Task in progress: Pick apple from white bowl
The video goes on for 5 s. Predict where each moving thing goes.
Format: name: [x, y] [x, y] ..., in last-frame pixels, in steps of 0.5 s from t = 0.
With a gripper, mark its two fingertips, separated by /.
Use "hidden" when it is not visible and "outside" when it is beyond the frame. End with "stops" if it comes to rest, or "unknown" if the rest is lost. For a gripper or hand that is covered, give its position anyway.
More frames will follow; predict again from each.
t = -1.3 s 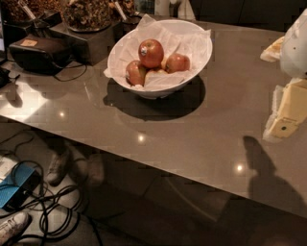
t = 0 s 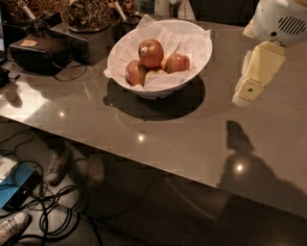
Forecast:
robot gripper with yellow fingers: [239, 103]/[245, 34] [226, 93]/[233, 28] [203, 76]/[209, 18] [198, 74]/[203, 15] [176, 65]/[181, 14] [154, 57]/[160, 14] [151, 56]/[158, 16] [149, 57]/[156, 19] [148, 61]/[155, 23] [146, 64]/[153, 27] [144, 67]/[152, 31]

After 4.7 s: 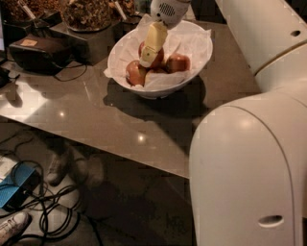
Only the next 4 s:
red apple with sticker: [151, 53] [151, 53] [151, 53] [151, 53] [150, 52] [150, 50] [149, 43] [148, 40] [149, 43]
robot gripper with yellow fingers: [144, 65]/[152, 28] [144, 68]/[152, 32] [144, 70]/[152, 35] [146, 71]/[152, 41] [145, 66]/[150, 44] [145, 64]/[150, 41] [144, 59]/[149, 35] [144, 57]/[148, 32] [145, 64]/[149, 36]

